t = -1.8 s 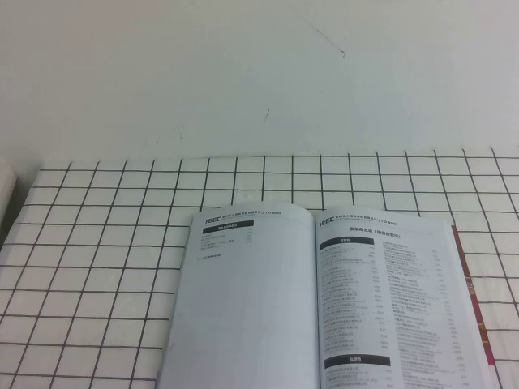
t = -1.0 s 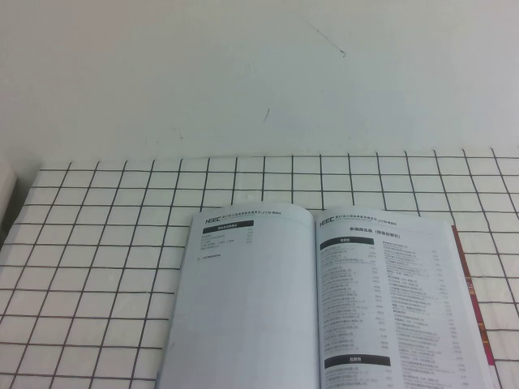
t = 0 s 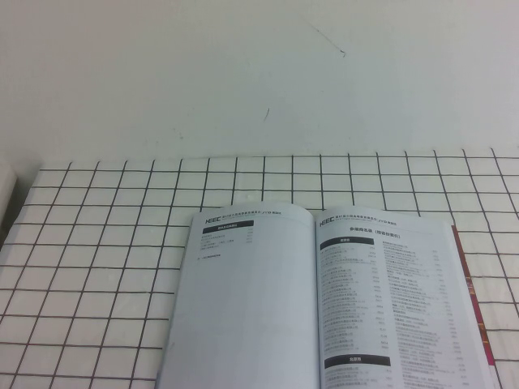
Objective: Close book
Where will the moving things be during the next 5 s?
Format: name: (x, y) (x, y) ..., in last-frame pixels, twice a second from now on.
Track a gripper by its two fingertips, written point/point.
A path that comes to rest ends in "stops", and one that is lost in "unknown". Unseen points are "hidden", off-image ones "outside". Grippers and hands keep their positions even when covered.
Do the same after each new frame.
HEEC catalogue book: (323, 301) (323, 301) (323, 301) (323, 301) (323, 301) (323, 301) (323, 301) (323, 301) (327, 300) (338, 295) (349, 291)
left gripper: outside outside outside outside outside outside (79, 228)/(81, 250) (133, 246)/(133, 273) (167, 252)/(172, 275) (203, 251)/(210, 271) (238, 250)/(247, 267)
right gripper: outside outside outside outside outside outside outside (383, 281)/(390, 294) (351, 299)/(358, 312) stops

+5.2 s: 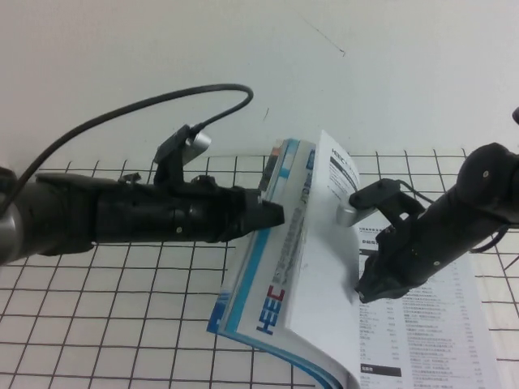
HEEC catalogue book: (355, 280) (410, 306) stops
left gripper: (280, 208)/(283, 219) (287, 130)/(285, 147) (19, 231)/(16, 254) outside (31, 349)/(33, 364) outside outside outside outside outside outside
right gripper: (356, 290)/(362, 301) (453, 178)/(470, 208) outside outside outside outside outside outside outside outside outside

